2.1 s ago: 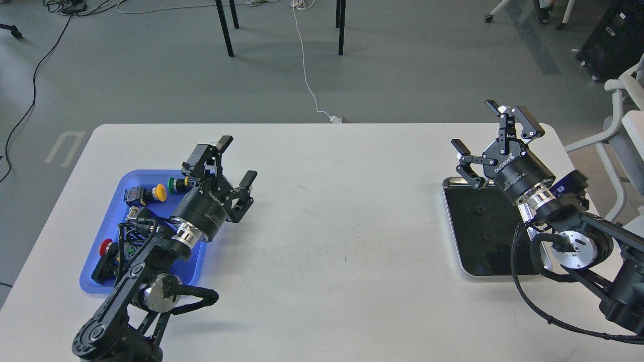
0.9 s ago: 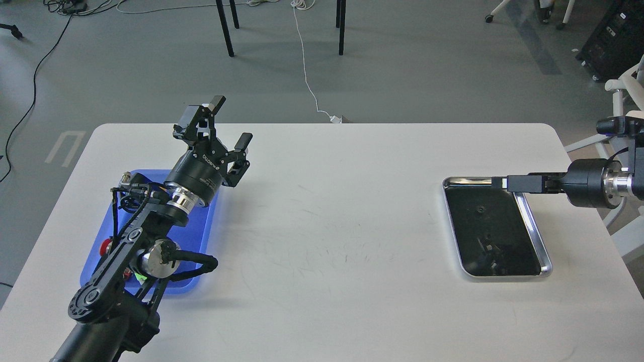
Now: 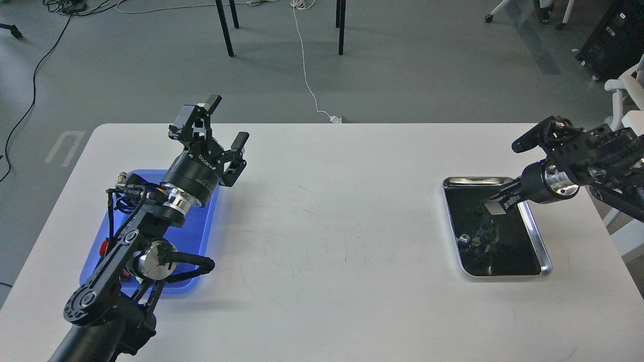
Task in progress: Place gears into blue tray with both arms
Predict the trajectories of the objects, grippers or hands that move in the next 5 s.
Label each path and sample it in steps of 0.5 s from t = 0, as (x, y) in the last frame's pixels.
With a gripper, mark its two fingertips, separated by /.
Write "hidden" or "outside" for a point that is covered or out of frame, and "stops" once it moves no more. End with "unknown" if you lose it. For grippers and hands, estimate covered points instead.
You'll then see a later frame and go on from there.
small black gear: (480, 210) (480, 210) (477, 212) (475, 212) (473, 195) (420, 182) (347, 214) (333, 238) stops
robot's left gripper: (216, 99)/(244, 132) (215, 100)/(242, 134) (214, 99)/(243, 132) (213, 99)/(242, 132) (212, 99)/(241, 131) (210, 98)/(239, 131) (207, 97)/(235, 130) (205, 99)/(233, 132) (203, 100)/(232, 133) (203, 100)/(231, 133) (196, 95)/(227, 127)
robot's right gripper: (485, 206)/(504, 191) (472, 213)/(490, 199) (466, 217)/(481, 205) (473, 218)/(482, 211) (475, 211)/(479, 207) (422, 180)/(426, 176) (346, 211)/(350, 207) (329, 239)/(332, 234) (329, 243)/(337, 229) (332, 199)/(355, 179) (397, 93)/(402, 122)

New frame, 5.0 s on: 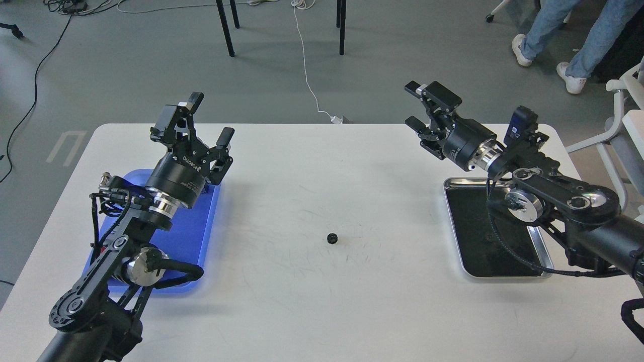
small black gear: (332, 238) (332, 238) (332, 238) (332, 238) (332, 238) (332, 238) (334, 239) (338, 212) (273, 157) (182, 206) (157, 218)
robot's left gripper: (196, 95)/(227, 127) (276, 139)/(278, 162) (338, 231)/(315, 211) (342, 231)/(320, 205) (346, 250)/(325, 224) (344, 244)/(333, 230) (340, 244)/(338, 240) (349, 210)/(346, 205) (278, 157)/(274, 151) (194, 204)/(189, 198) (164, 220)/(158, 213)
robot's right gripper: (398, 93)/(403, 122) (504, 87)/(467, 117) (534, 99)/(493, 129) (535, 101)/(494, 131) (534, 101)/(494, 131) (540, 99)/(499, 129) (540, 99)/(499, 130) (540, 97)/(499, 128) (534, 98)/(494, 128) stops

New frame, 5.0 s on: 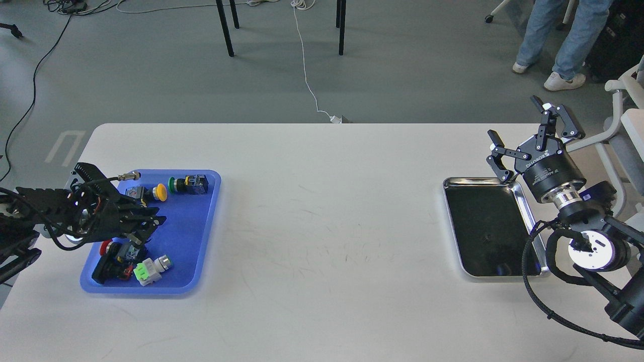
small black gear: (487, 237) (487, 237) (487, 237) (487, 237) (487, 237) (487, 237) (487, 237) (487, 237) (487, 237) (483, 232) (448, 188)
robot's left gripper: (164, 221)/(158, 214) (160, 229)/(139, 207) (198, 164)/(170, 147) (238, 94)/(239, 122) (223, 112)/(241, 144) (228, 115)/(246, 147) (226, 114)/(244, 147) stops
robot's right gripper: (533, 98)/(493, 129) (527, 95)/(487, 126) (530, 94)/(489, 126) (516, 104)/(483, 138) (490, 147)/(495, 174) (499, 231)/(527, 216) (480, 245)/(501, 226) (479, 243)/(494, 230) (482, 245)/(493, 233) (484, 238)/(486, 236) (453, 190)/(455, 187)

